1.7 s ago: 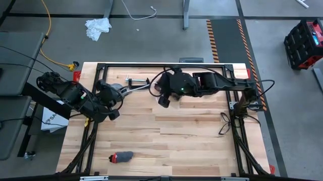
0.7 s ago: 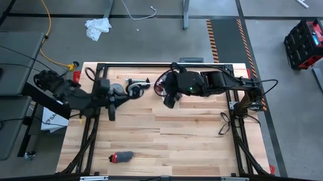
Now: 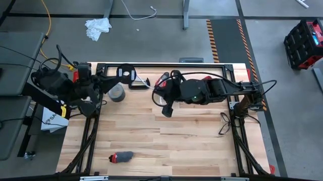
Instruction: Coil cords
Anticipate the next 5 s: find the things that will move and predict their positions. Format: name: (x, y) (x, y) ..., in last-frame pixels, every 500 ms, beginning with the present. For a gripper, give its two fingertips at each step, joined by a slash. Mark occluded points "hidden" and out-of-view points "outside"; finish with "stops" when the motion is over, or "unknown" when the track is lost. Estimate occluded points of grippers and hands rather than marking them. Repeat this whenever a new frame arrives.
black cord spool with white labels: (126, 73) (136, 72) (142, 73) (141, 77) (136, 79) (128, 80) (126, 79) (127, 74) (127, 67) stops
white cord: (139, 79) (139, 85) (138, 88) (135, 86) (134, 81) (134, 76) (134, 75) (133, 72) (134, 68) (133, 67) (131, 66)
robot's left gripper: (123, 76)/(123, 76) (130, 68)/(130, 68) (139, 76)/(139, 76) (136, 81)/(136, 81) (133, 87)/(133, 87) (123, 86)/(123, 86) (119, 84)/(119, 84) (123, 79)/(123, 79) (123, 73)/(123, 73) stops
robot's right gripper: (154, 91)/(154, 91) (138, 96)/(138, 96) (132, 88)/(132, 88) (130, 80)/(130, 80) (131, 69)/(131, 69) (131, 66)/(131, 66) (133, 65)/(133, 65) (134, 61)/(134, 61) (136, 58)/(136, 58) (137, 60)/(137, 60) (138, 62)/(139, 60)

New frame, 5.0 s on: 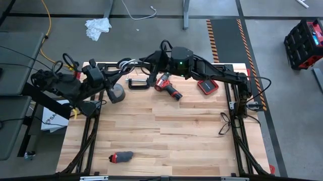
black cord spool with white labels: (126, 66) (125, 69) (125, 70) (125, 70) (125, 70) (124, 68) (123, 66) (121, 64) (120, 63) (121, 79) (117, 74)
white cord: (131, 66) (131, 69) (130, 70) (130, 70) (129, 69) (128, 67) (127, 66) (123, 64) (122, 67) (118, 71) (118, 69)
robot's left gripper: (124, 71)/(124, 71) (124, 75)/(124, 75) (122, 74)/(122, 74) (122, 75)/(122, 75) (121, 74)/(121, 74) (121, 72)/(121, 72) (119, 71)/(119, 71) (118, 69)/(118, 69) (115, 64)/(115, 64) (116, 81)/(116, 81) (107, 71)/(107, 71)
robot's right gripper: (138, 62)/(139, 60) (137, 72)/(139, 69) (134, 76)/(136, 72) (134, 74)/(135, 69) (135, 73)/(135, 73) (135, 75)/(136, 72) (136, 75)/(136, 72) (131, 79)/(131, 79) (126, 89)/(126, 89) (130, 76)/(130, 76) (141, 71)/(141, 71)

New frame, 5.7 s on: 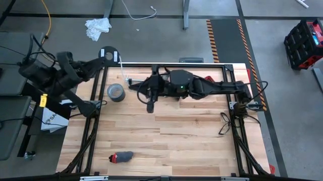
black cord spool with white labels: (109, 56) (121, 63) (133, 70) (137, 79) (138, 88) (139, 97) (134, 102) (128, 103) (123, 99) (118, 93) (117, 91)
white cord: (119, 63) (125, 69) (131, 76) (134, 81) (135, 85) (135, 88) (131, 86) (128, 86) (125, 87) (120, 88) (120, 88)
robot's left gripper: (105, 57)/(105, 57) (120, 61)/(120, 61) (130, 70)/(130, 70) (129, 79)/(129, 79) (133, 90)/(133, 90) (135, 94)/(135, 94) (128, 103)/(128, 103) (123, 102)/(123, 102) (121, 102)/(121, 102) (116, 94)/(116, 94) (111, 94)/(111, 94)
robot's right gripper: (131, 88)/(131, 88) (124, 95)/(124, 95) (123, 94)/(123, 94) (123, 92)/(123, 92) (123, 92)/(123, 92) (123, 91)/(123, 91) (125, 83)/(125, 83) (125, 84)/(125, 84) (126, 84)/(126, 84) (128, 83)/(128, 83) (131, 83)/(131, 83)

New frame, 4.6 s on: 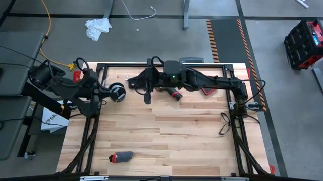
black cord spool with white labels: (117, 92) (117, 91) (117, 91) (118, 89) (118, 86) (117, 82) (117, 81) (117, 81) (117, 80) (120, 87) (120, 95)
white cord: (120, 88) (120, 88) (120, 88) (121, 87) (121, 84) (120, 80) (120, 79) (120, 79) (120, 77) (124, 79) (126, 85)
robot's left gripper: (115, 93)/(115, 93) (111, 94)/(111, 94) (114, 92)/(114, 92) (116, 92)/(116, 92) (115, 87)/(115, 87) (114, 84)/(114, 84) (114, 84)/(114, 84) (114, 83)/(114, 83) (114, 82)/(114, 82) (117, 81)/(117, 81) (119, 95)/(119, 95)
robot's right gripper: (128, 82)/(128, 82) (133, 87)/(133, 87) (137, 103)/(137, 99) (129, 102)/(131, 96) (127, 98)/(129, 93) (129, 98)/(130, 94) (131, 97)/(132, 94) (130, 95)/(131, 93) (130, 94)/(130, 94) (127, 101)/(127, 101) (139, 95)/(139, 95)

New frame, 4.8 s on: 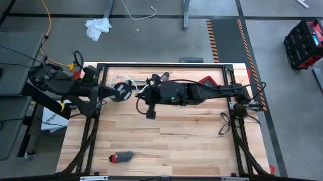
black cord spool with white labels: (122, 92) (118, 100) (112, 102) (112, 80) (120, 64) (137, 57) (128, 48) (118, 44) (114, 43) (112, 41) (111, 40)
white cord: (127, 82) (125, 88) (126, 91) (129, 81) (130, 69) (148, 58) (141, 53) (137, 52) (135, 52) (134, 51) (133, 49)
robot's left gripper: (119, 91)/(119, 91) (115, 98)/(115, 98) (110, 101)/(110, 101) (110, 82)/(110, 82) (113, 62)/(113, 62) (133, 56)/(133, 56) (125, 49)/(125, 49) (113, 45)/(113, 45) (109, 44)/(109, 44) (107, 41)/(107, 41) (106, 41)/(106, 41)
robot's right gripper: (135, 97)/(135, 97) (146, 93)/(146, 93) (153, 87)/(153, 87) (155, 88)/(155, 88) (144, 93)/(144, 93) (128, 101)/(128, 101) (134, 99)/(134, 99) (140, 79)/(142, 74) (143, 77)/(148, 66) (142, 71)/(149, 62) (142, 70)/(147, 63)

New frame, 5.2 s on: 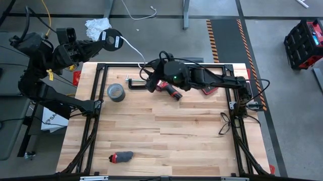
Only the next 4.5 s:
black cord spool with white labels: (111, 40) (110, 37) (110, 35) (112, 36) (114, 37) (116, 37) (125, 42) (137, 41) (151, 47) (151, 60)
white cord: (133, 49) (132, 48) (133, 47) (134, 48) (134, 48) (136, 48) (143, 52) (149, 59) (151, 72) (151, 76)
robot's left gripper: (106, 41)/(106, 41) (105, 38)/(105, 38) (106, 37)/(106, 37) (108, 38)/(108, 38) (109, 38)/(109, 38) (113, 39)/(113, 39) (115, 40)/(115, 40) (135, 41)/(135, 41) (147, 45)/(147, 45) (142, 57)/(142, 57)
robot's right gripper: (144, 70)/(148, 64) (147, 70)/(147, 70) (146, 74)/(146, 74) (144, 73)/(150, 64) (140, 68)/(147, 60) (143, 65)/(145, 62) (144, 73)/(144, 73) (138, 81)/(138, 81) (131, 88)/(131, 88) (134, 90)/(134, 90)

